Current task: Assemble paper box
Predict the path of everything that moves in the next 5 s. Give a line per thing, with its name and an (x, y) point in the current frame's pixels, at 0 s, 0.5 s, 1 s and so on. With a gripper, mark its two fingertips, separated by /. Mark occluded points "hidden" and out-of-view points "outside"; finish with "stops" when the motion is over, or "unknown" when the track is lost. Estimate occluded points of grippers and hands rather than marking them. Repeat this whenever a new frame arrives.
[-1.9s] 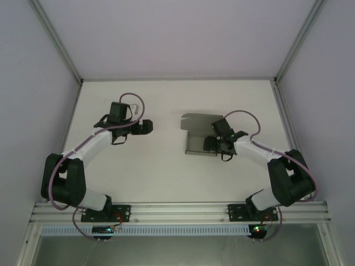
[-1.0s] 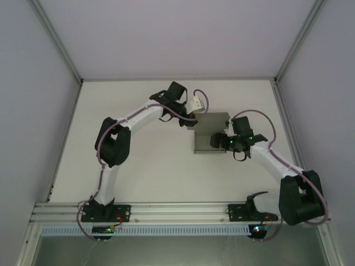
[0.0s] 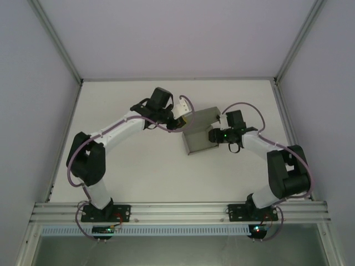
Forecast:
gray paper box: (200, 131) (196, 131) (193, 132) (191, 133) (190, 134) stops
robot's left gripper: (187, 120)/(187, 121) (184, 120)/(184, 121) (180, 125)/(180, 125) (180, 123)/(180, 123) (180, 123)/(180, 123) (177, 125)/(177, 125) stops
robot's right gripper: (210, 135)/(216, 134) (209, 135)/(210, 135) (206, 142)/(206, 142) (206, 140)/(207, 140) (205, 141)/(210, 140) (199, 135)/(217, 131) (200, 145)/(209, 142) (201, 142)/(203, 142) (203, 139)/(204, 139) (203, 142)/(209, 141) (203, 145)/(204, 145)

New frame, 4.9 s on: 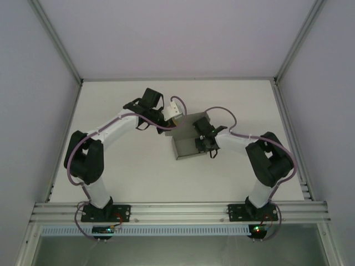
gray paper box: (188, 136) (190, 132) (187, 135) (185, 136) (184, 136) (183, 135) (182, 128) (181, 118) (181, 115) (181, 115) (181, 123)
robot's left gripper: (176, 124)/(176, 124) (178, 122)/(178, 122) (176, 123)/(176, 124) (172, 122)/(173, 125) (163, 115)/(168, 131) (163, 121)/(165, 126) (165, 122)/(165, 122) (167, 102)/(167, 102) (171, 99)/(171, 99) (170, 107)/(170, 107) (168, 120)/(173, 120)
robot's right gripper: (202, 146)/(204, 145) (205, 142)/(206, 141) (201, 142)/(214, 141) (201, 132)/(219, 127) (198, 126)/(211, 112) (198, 125)/(203, 115) (199, 121)/(199, 120) (196, 108)/(196, 108) (195, 107)/(195, 107) (195, 108)/(195, 108) (195, 116)/(195, 116)

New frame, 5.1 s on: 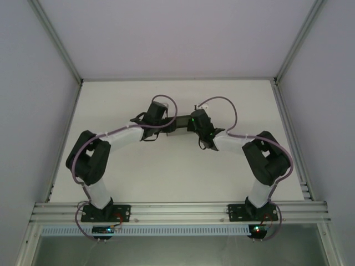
gray paper box: (181, 125) (178, 129) (175, 134) (176, 135) (174, 135) (172, 134) (184, 128) (202, 125) (217, 126) (218, 124) (214, 123)
robot's left gripper: (165, 122)/(174, 122) (150, 118)/(167, 114) (159, 128)/(168, 123) (163, 128)/(168, 125) (162, 127)/(164, 125) (161, 127)/(163, 125) (159, 120)/(169, 117) (187, 110)/(197, 128) (192, 114)/(198, 134) (193, 119)/(198, 140) (194, 119)/(198, 139)
robot's right gripper: (194, 117)/(194, 117) (192, 121)/(192, 121) (188, 132)/(191, 131) (187, 147)/(201, 141) (190, 134)/(206, 135) (179, 128)/(186, 132) (184, 122)/(188, 125) (216, 116)/(219, 122) (227, 119)/(230, 126) (231, 114)/(234, 122) (218, 118)/(221, 125)

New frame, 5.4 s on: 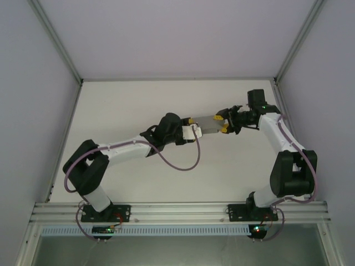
gray paper box: (207, 125) (201, 123) (190, 125) (185, 133) (182, 141) (181, 141) (181, 141) (181, 140) (180, 139) (179, 140) (179, 143)
robot's left gripper: (193, 121)/(195, 132) (189, 121)/(191, 129) (176, 119)/(177, 127) (170, 139)/(171, 146) (172, 139)/(173, 146) (170, 140)/(172, 146) (171, 139)/(173, 145) (171, 134)/(175, 145) (160, 123)/(170, 136) (162, 129)/(162, 129) (160, 133)/(160, 133)
robot's right gripper: (214, 118)/(217, 126) (211, 115)/(216, 130) (212, 105)/(230, 105) (201, 124)/(215, 116) (195, 130)/(198, 127) (195, 129)/(195, 129) (195, 128)/(195, 128) (195, 128)/(196, 128) (195, 128)/(195, 128) (194, 130)/(194, 129) (192, 133)/(192, 133)

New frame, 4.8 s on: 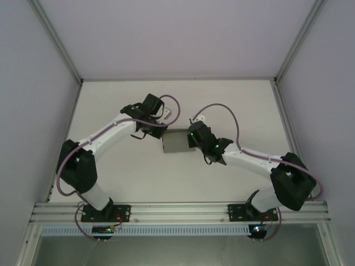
gray paper box: (179, 141) (178, 146) (179, 149) (180, 151) (182, 152) (183, 153) (186, 152) (187, 151) stops
robot's left gripper: (162, 131)/(162, 131) (161, 136)/(161, 136) (162, 138)/(162, 138) (163, 143)/(163, 143) (166, 147)/(166, 147) (168, 152)/(168, 152) (171, 150)/(171, 150) (170, 149)/(172, 149) (164, 149)/(183, 152) (166, 150)/(175, 148) (173, 150)/(176, 148)
robot's right gripper: (194, 131)/(194, 131) (193, 136)/(193, 136) (194, 140)/(194, 140) (194, 141)/(194, 141) (197, 145)/(197, 145) (196, 148)/(208, 145) (200, 144)/(220, 138) (201, 141)/(210, 141) (201, 140)/(208, 140) (201, 141)/(207, 141) (198, 145)/(210, 146)

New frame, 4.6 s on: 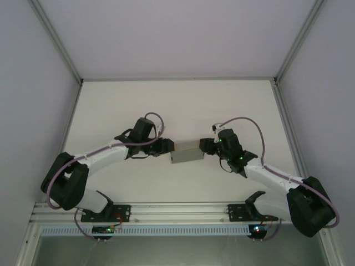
gray paper box: (187, 151) (189, 152) (190, 149) (190, 146) (190, 146) (190, 147) (190, 146) (191, 139) (192, 140) (191, 144) (191, 144)
robot's left gripper: (170, 150)/(175, 148) (174, 149)/(176, 148) (175, 148)/(177, 147) (174, 146)/(176, 145) (169, 141)/(178, 140) (141, 126)/(159, 123) (122, 142)/(139, 136) (121, 143)/(139, 138) (121, 143)/(140, 138) (111, 131)/(129, 125) (94, 131)/(113, 126)
robot's right gripper: (201, 141)/(207, 141) (197, 145)/(208, 146) (203, 146)/(207, 147) (206, 141)/(206, 141) (203, 132)/(212, 132) (187, 153)/(192, 133) (188, 149)/(188, 133) (192, 135)/(192, 124) (189, 152)/(189, 134) (203, 133)/(218, 118) (231, 130)/(249, 128)

